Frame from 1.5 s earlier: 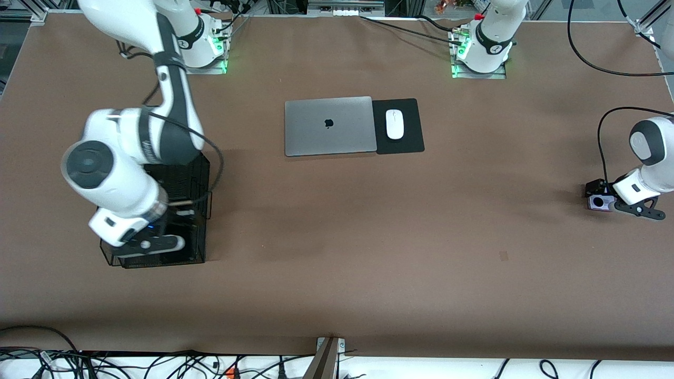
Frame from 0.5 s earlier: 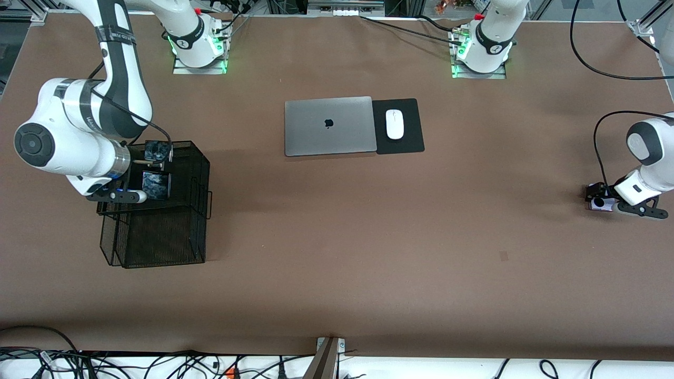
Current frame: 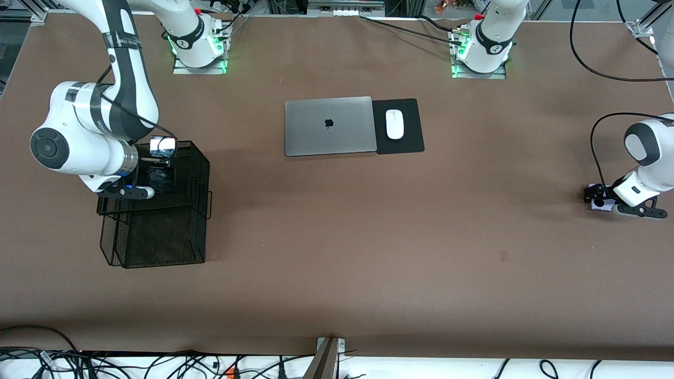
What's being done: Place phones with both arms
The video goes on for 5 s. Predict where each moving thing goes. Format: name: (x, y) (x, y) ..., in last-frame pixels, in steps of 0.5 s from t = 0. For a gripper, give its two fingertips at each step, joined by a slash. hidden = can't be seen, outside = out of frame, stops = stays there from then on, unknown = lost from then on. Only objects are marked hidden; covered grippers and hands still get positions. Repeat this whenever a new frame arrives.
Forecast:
lavender flip phone: (601, 200) (602, 200) (602, 200) (603, 200) (603, 205) (561, 218) (469, 221) (400, 213) (334, 217) (307, 219) (291, 218)
robot's left gripper: (586, 200)/(614, 204) (587, 201)/(612, 204) (587, 201)/(612, 203) (588, 203)/(613, 205) (592, 207)/(617, 209) (551, 222)/(576, 223) (462, 228)/(487, 224) (387, 220)/(411, 213) (327, 224)/(350, 215) (294, 233)/(314, 225) (278, 225)/(296, 218)
robot's right gripper: (153, 163)/(176, 164) (154, 167)/(178, 169) (155, 169)/(179, 171) (151, 171)/(180, 173) (133, 179)/(165, 181) (95, 166)/(131, 170) (85, 171)/(121, 177) (79, 169)/(115, 175) (80, 171)/(116, 176) (87, 172)/(119, 178) (85, 176)/(119, 181)

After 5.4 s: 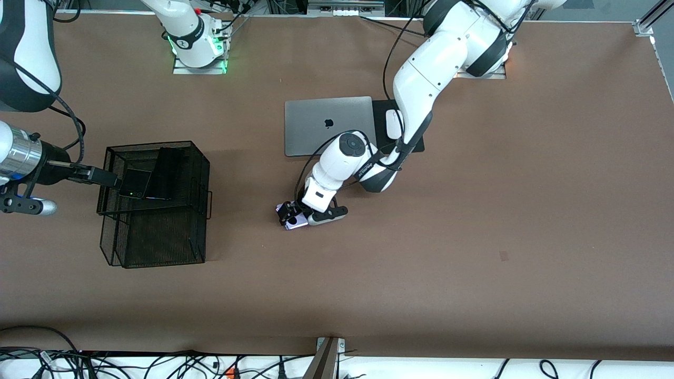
robot's left gripper: (281, 222)/(301, 217) (276, 215)/(297, 214) (271, 210)/(294, 204) (274, 212)/(299, 202) (328, 205)/(359, 203) (438, 213)/(474, 215) (537, 213)/(578, 217) (550, 185)/(594, 188) (553, 162)/(597, 165) (554, 157)/(599, 160) (554, 152)/(599, 155)
robot's right gripper: (84, 179)/(118, 185) (92, 178)/(126, 183) (93, 178)/(127, 183) (113, 179)/(149, 181) (159, 185)/(195, 183) (220, 204)/(253, 198) (267, 212)/(295, 204) (265, 213)/(291, 204) (267, 215)/(293, 205) (270, 216)/(295, 207) (272, 217)/(294, 209)

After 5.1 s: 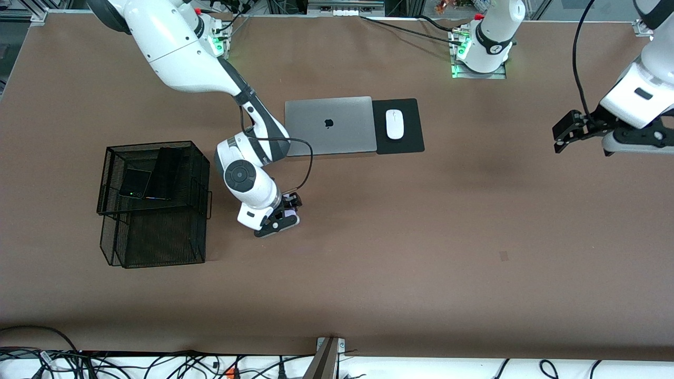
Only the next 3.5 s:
lavender flip phone: (285, 208) (218, 220) (138, 231) (131, 252) (144, 246) (149, 244) (153, 241) (157, 239)
robot's left gripper: (556, 150)/(602, 152) (556, 155)/(603, 156) (557, 160)/(603, 162) (553, 157)/(600, 160) (554, 148)/(602, 152) (551, 146)/(598, 150) (545, 142)/(591, 147) (539, 145)/(584, 151)
robot's right gripper: (272, 217)/(293, 209) (201, 223)/(229, 219) (116, 234)/(148, 234) (120, 257)/(149, 258) (133, 248)/(158, 250) (146, 242)/(171, 242) (137, 242)/(166, 241) (92, 228)/(125, 228)

